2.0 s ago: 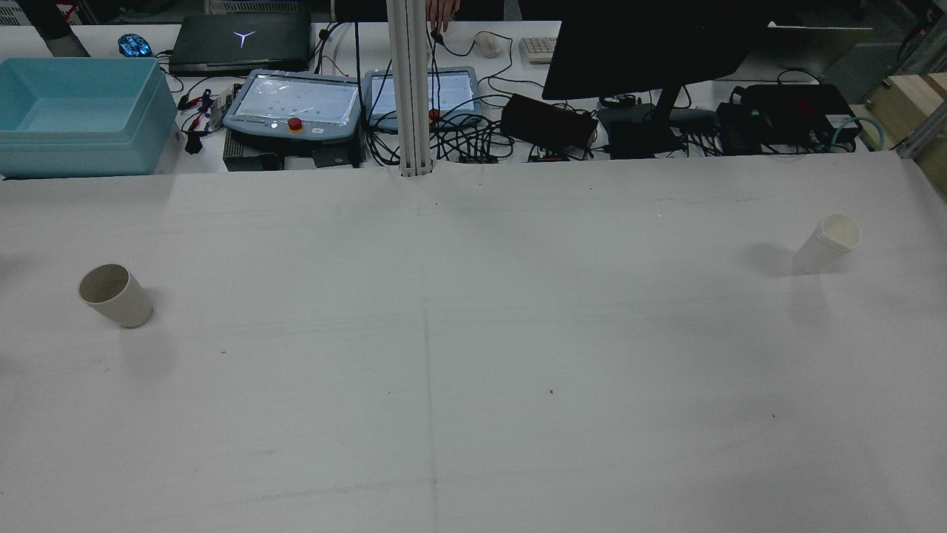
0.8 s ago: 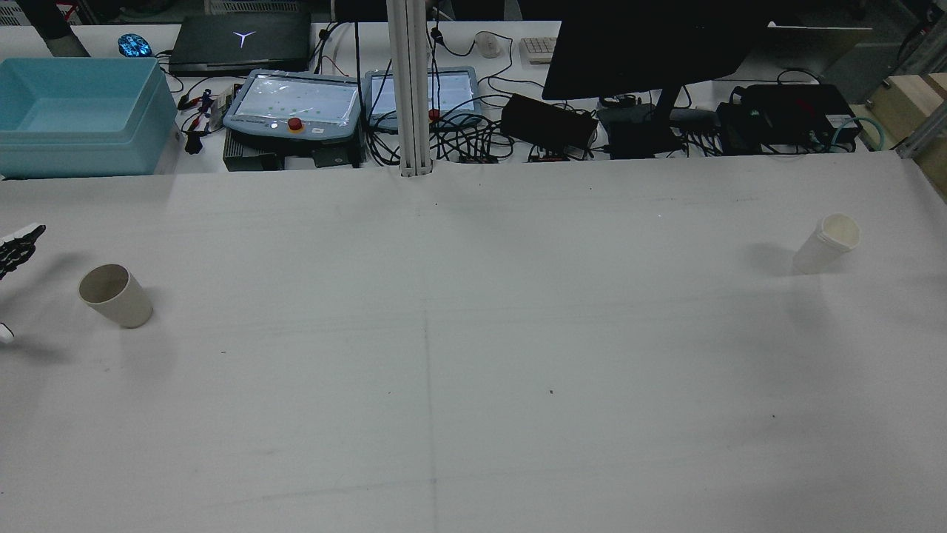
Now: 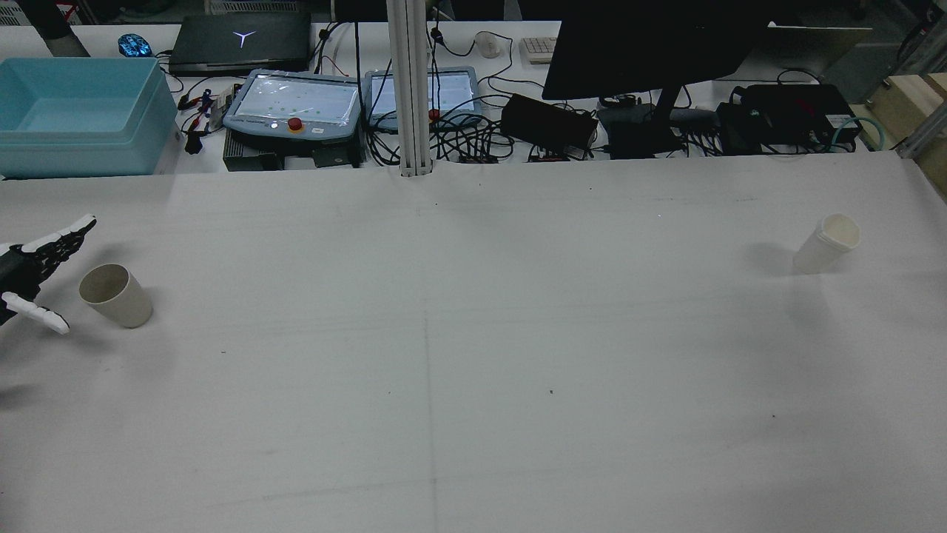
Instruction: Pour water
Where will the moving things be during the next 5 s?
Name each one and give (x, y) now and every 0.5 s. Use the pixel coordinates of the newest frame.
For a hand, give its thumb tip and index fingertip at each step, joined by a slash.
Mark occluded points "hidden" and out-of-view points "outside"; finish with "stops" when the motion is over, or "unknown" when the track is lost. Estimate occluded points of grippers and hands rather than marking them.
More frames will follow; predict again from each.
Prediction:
beige paper cup: (117, 296) (117, 296) (117, 296) (117, 296) (121, 295) (119, 291) (117, 286) (133, 270) (143, 255) stops
left robot hand: (67, 330)/(95, 218) (90, 329)/(114, 219) (112, 343)/(130, 229) (120, 341)/(137, 230) (135, 343)/(155, 234) (137, 330)/(154, 235) (138, 321)/(153, 231) (156, 292)/(169, 216) (168, 274)/(182, 197) stops
right robot hand: outside outside outside outside outside outside outside outside (946, 278)/(937, 203) (933, 277)/(921, 202) (907, 273)/(903, 200)

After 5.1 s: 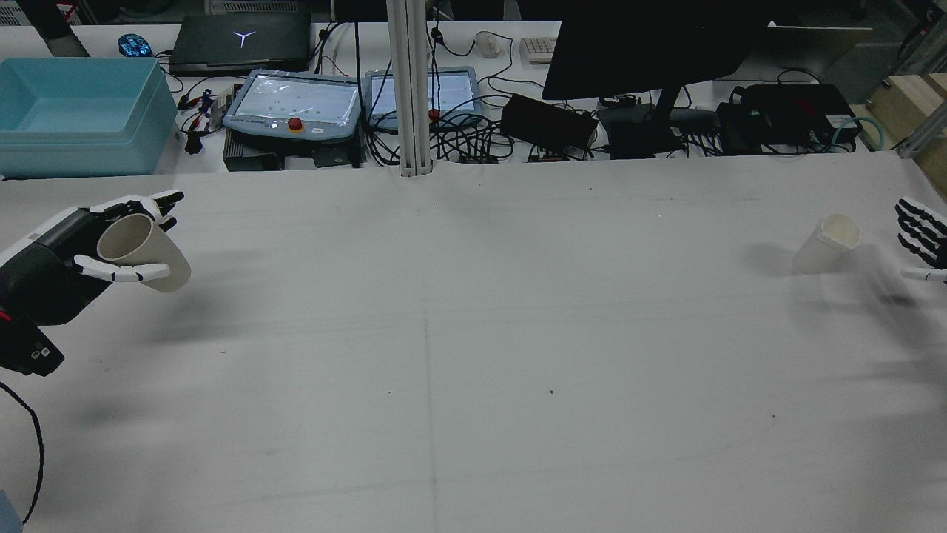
beige paper cup: (144, 253) (142, 253) (141, 253) (139, 255) (160, 264) (202, 277) (306, 285) (407, 294) (489, 285) (536, 260) (552, 234)
white paper cup: (827, 244) (827, 244) (827, 244) (834, 250) (854, 235) (872, 199) (871, 134) (858, 75) (838, 37) (773, 49) (705, 105)
left robot hand: (169, 271)/(184, 194) (168, 271)/(182, 194) (166, 271)/(181, 194) (164, 272)/(178, 195) (185, 283)/(199, 206) (226, 297)/(241, 221) (330, 306)/(342, 234) (434, 315)/(441, 247) (517, 308)/(521, 241) (564, 284)/(569, 216) (580, 263)/(587, 191)
right robot hand: (904, 272)/(901, 200) (874, 269)/(870, 200) (844, 266)/(839, 201) (823, 266)/(815, 211) (831, 246)/(821, 198) (842, 208)/(834, 156) (835, 148)/(826, 86) (816, 95)/(805, 34) (795, 60)/(782, 3) (751, 88)/(713, 35) (685, 147)/(647, 109)

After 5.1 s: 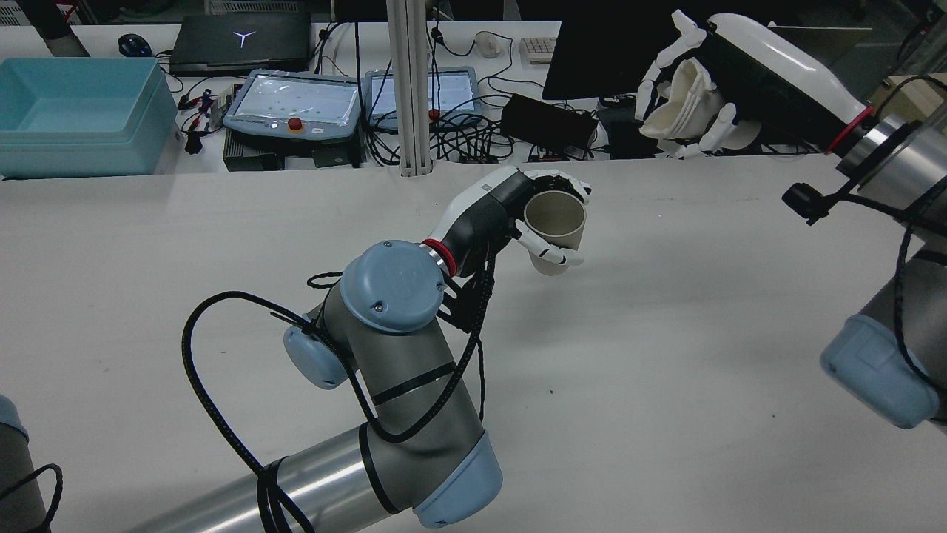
beige paper cup: (553, 231) (594, 220) (608, 213) (598, 210) (519, 198) (411, 176) (310, 178) (214, 195) (166, 234) (114, 266) (60, 296)
white paper cup: (697, 111) (655, 151) (650, 149) (686, 118) (779, 76) (890, 36) hidden hidden (932, 129) (915, 133) (897, 137)
left robot hand: (582, 261)/(589, 188) (629, 250)/(622, 170) (640, 245)/(634, 160) (624, 245)/(634, 162) (544, 231)/(567, 152) (437, 209)/(467, 128) (334, 209)/(370, 129) (234, 225)/(275, 148) (181, 263)/(223, 191) (127, 293)/(167, 223) (72, 321)/(110, 254)
right robot hand: (678, 154)/(639, 117) (636, 196)/(604, 162) (628, 192)/(594, 154) (662, 161)/(612, 107) (754, 109)/(712, 56) (864, 53)/(844, 16) (919, 59)/(908, 30) (938, 105)/(930, 78) (910, 129)/(915, 97) (888, 133)/(891, 101) (867, 136)/(867, 105)

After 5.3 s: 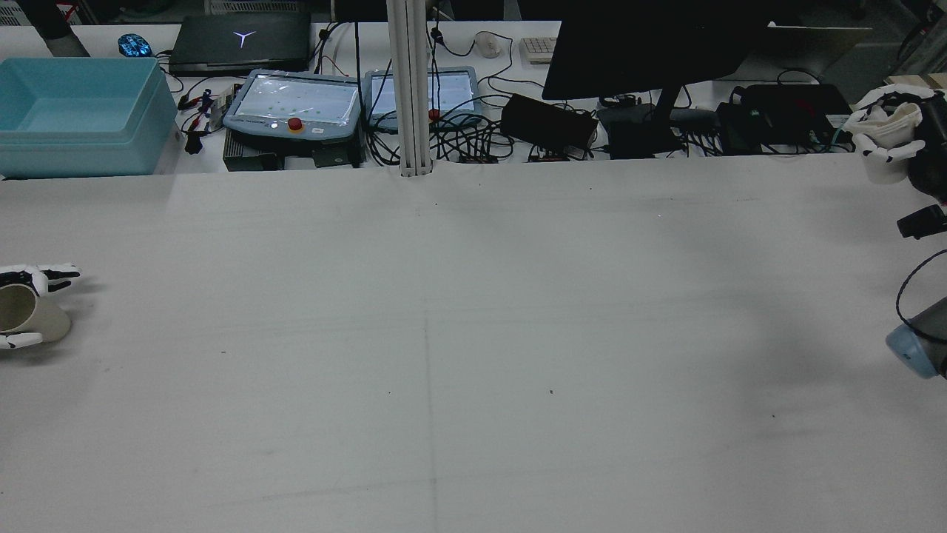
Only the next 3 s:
white paper cup: (886, 139) (886, 139) (881, 139) (857, 153) (838, 175) (834, 201) (836, 218)
left robot hand: (41, 338)/(78, 271) (37, 339)/(74, 270) (5, 369)/(68, 259) outside outside outside outside
right robot hand: (855, 138)/(854, 107) (855, 138)/(853, 108) (850, 138)/(848, 108) (827, 154)/(822, 124) (811, 179)/(802, 145) (809, 205)/(799, 163) (814, 219)/(800, 170)

